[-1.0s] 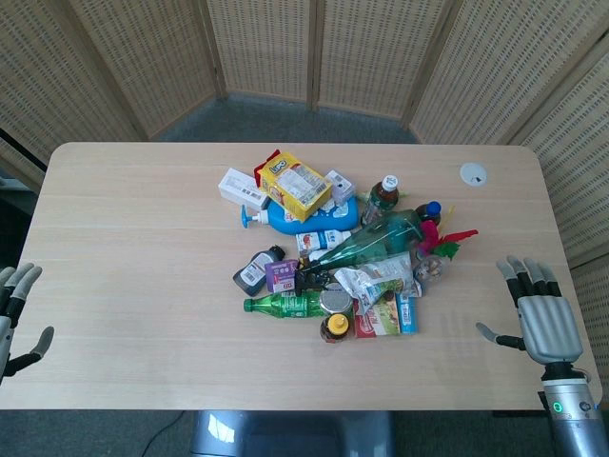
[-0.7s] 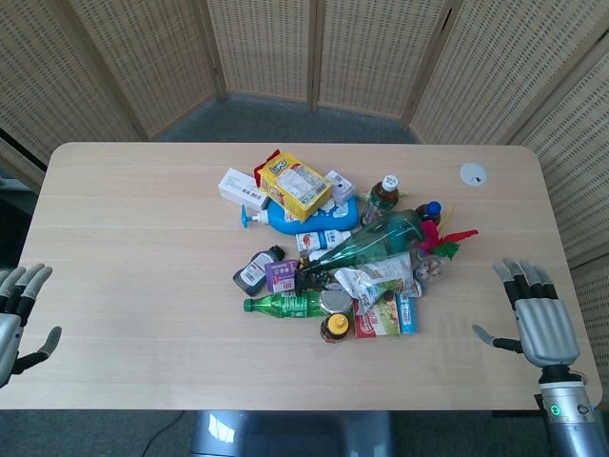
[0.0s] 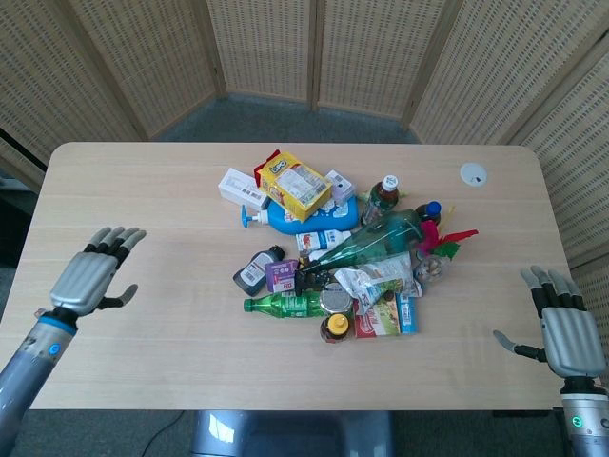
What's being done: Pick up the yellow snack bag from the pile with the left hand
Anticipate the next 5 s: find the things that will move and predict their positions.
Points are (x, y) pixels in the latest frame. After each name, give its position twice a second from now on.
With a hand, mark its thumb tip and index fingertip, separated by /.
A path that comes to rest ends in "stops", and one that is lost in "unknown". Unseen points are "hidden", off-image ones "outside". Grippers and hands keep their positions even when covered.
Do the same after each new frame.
yellow snack bag: (293, 185) (293, 185) (293, 185) (294, 185) (289, 195) (264, 229) (265, 229) (265, 228) (267, 230) (265, 228) (248, 215)
small lavender box: (338, 188) (338, 188) (338, 188) (338, 188) (338, 184) (338, 184) (338, 184) (338, 184) (338, 184) (338, 182) (334, 174)
left robot hand: (136, 285)/(146, 231) (207, 248)/(224, 200) (254, 224)/(274, 181) (283, 215)/(304, 182) (273, 247)/(298, 203) (225, 281)/(248, 238) (225, 257)/(247, 212) (239, 251)/(262, 201) (253, 249)/(276, 203) (253, 240)/(274, 202) (231, 231)/(245, 191)
right robot hand: (494, 331)/(521, 270) (517, 334)/(552, 274) (536, 338)/(577, 280) (555, 345)/(603, 288) (534, 336)/(577, 279) (531, 336)/(573, 278) (537, 338)/(580, 280) (549, 340)/(597, 282) (556, 341)/(607, 285) (554, 342)/(604, 285) (537, 341)/(580, 284)

